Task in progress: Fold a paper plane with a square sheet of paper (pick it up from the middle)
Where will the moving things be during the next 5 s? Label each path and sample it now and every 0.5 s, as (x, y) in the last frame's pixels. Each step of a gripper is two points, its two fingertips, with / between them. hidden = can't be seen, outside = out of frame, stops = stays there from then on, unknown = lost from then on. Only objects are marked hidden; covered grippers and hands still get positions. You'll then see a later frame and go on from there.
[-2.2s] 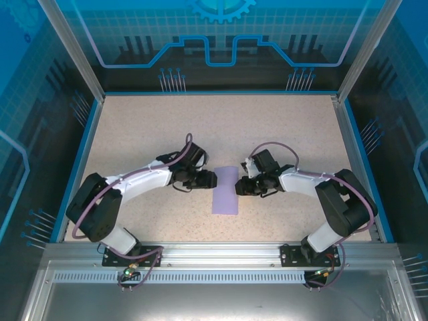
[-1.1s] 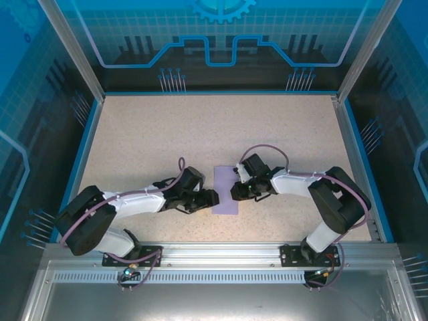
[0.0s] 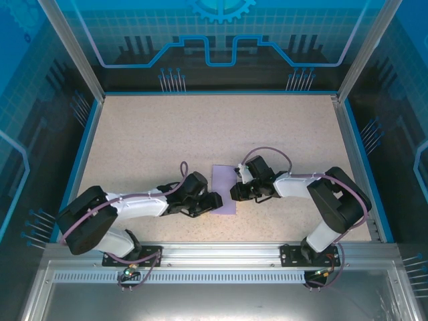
robot's left gripper: (208, 210)/(220, 205) (209, 208)/(217, 205) (213, 206)/(214, 206) (217, 203)/(217, 203) (218, 199)/(218, 199) (222, 195)/(222, 195) (206, 204)/(216, 202) (210, 208)/(219, 204) (209, 210)/(218, 206) (212, 208)/(216, 206) (210, 207)/(213, 206)
robot's right gripper: (231, 196)/(233, 196) (231, 196)/(233, 196) (231, 196)/(233, 196) (231, 196)/(233, 195) (231, 186)/(233, 186) stops

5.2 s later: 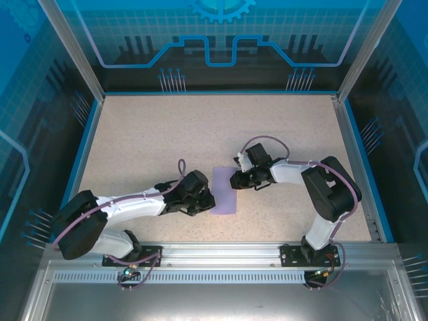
robot's left gripper: (211, 205)/(213, 204) (215, 202)/(215, 202) (220, 202)/(221, 202) (228, 200)/(228, 200) (232, 196)/(232, 196) (231, 195)/(231, 195) stops
robot's right gripper: (231, 185)/(234, 185) (228, 184)/(233, 183) (231, 191)/(236, 190) (234, 194)/(238, 194) (237, 190)/(240, 190) (236, 184)/(239, 184) (237, 186)/(240, 186) (238, 191)/(241, 191) (237, 195)/(240, 194) (234, 205)/(237, 205) (232, 207)/(234, 207)

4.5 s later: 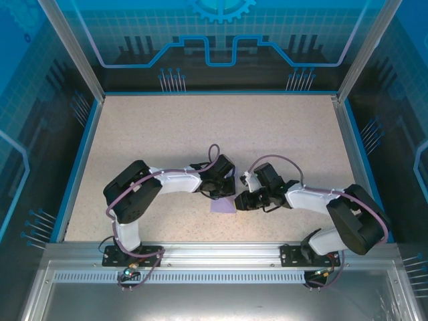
robot's left gripper: (232, 193)/(232, 193) (232, 192)/(232, 192) (232, 192)/(232, 192) (230, 191)/(233, 191) (225, 184)/(234, 182) (221, 181)/(229, 179) (228, 196)/(232, 195) (227, 198)/(231, 198) (224, 197)/(228, 197) (222, 194)/(225, 193) (219, 191)/(223, 190)

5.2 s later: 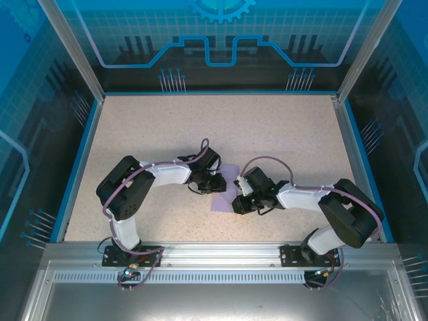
robot's left gripper: (219, 190)/(223, 190) (218, 187)/(222, 186) (219, 186)/(222, 185) (219, 185)/(222, 185) (218, 185)/(222, 184) (218, 185)/(222, 184) (218, 185)/(222, 184) (219, 184)/(222, 184) (219, 184)/(222, 183) (215, 182)/(219, 182) (204, 176)/(210, 175)
robot's right gripper: (234, 209)/(236, 208) (234, 207)/(236, 206) (223, 201)/(225, 200) (227, 201)/(228, 201) (234, 202)/(235, 202) (230, 185)/(231, 185) (233, 184)/(235, 184) (229, 195)/(231, 194) (232, 201)/(233, 200) stops

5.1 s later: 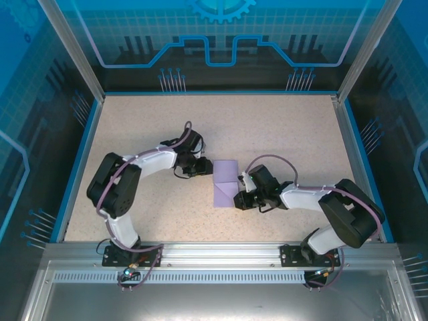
purple folded paper: (226, 183) (227, 183) (227, 183) (227, 183) (227, 181) (227, 177) (230, 167) (230, 164) (232, 163) (235, 159) (239, 156)
robot's left gripper: (203, 174)/(210, 173) (207, 187)/(216, 183) (217, 187)/(225, 183) (220, 187)/(225, 184) (223, 183)/(224, 183) (226, 171)/(227, 171) (226, 160)/(227, 160) (224, 160)/(224, 160) (220, 163)/(221, 162) (214, 165)/(220, 161) (199, 161)/(211, 154)
robot's right gripper: (235, 203)/(236, 203) (233, 196)/(236, 196) (237, 195)/(240, 195) (237, 195)/(240, 194) (237, 194)/(242, 193) (236, 189)/(247, 190) (236, 171)/(243, 180) (236, 164)/(238, 172) (237, 166)/(238, 170) (239, 169)/(240, 169) (247, 166)/(248, 166)

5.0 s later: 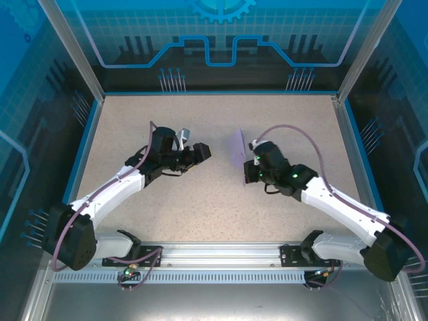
purple folded paper: (239, 156) (229, 169) (219, 181) (219, 181) (219, 181) (219, 181) (218, 181) (217, 182) (216, 182) stops
robot's left gripper: (199, 161)/(211, 154) (179, 157)/(192, 148) (172, 158)/(186, 149) (177, 161)/(190, 152) (196, 172)/(206, 168) (205, 180)/(211, 179) (204, 182)/(209, 182) (204, 183)/(209, 183) (204, 183)/(209, 183) (205, 183)/(209, 182) (203, 179)/(207, 179)
robot's right gripper: (247, 166)/(247, 166) (236, 174)/(236, 174) (218, 195)/(220, 192) (210, 204)/(217, 197) (223, 191)/(232, 187) (236, 189)/(245, 189) (232, 190)/(238, 191) (233, 191)/(234, 191) (224, 187)/(225, 187) (216, 187)/(216, 187) (213, 185)/(214, 185)

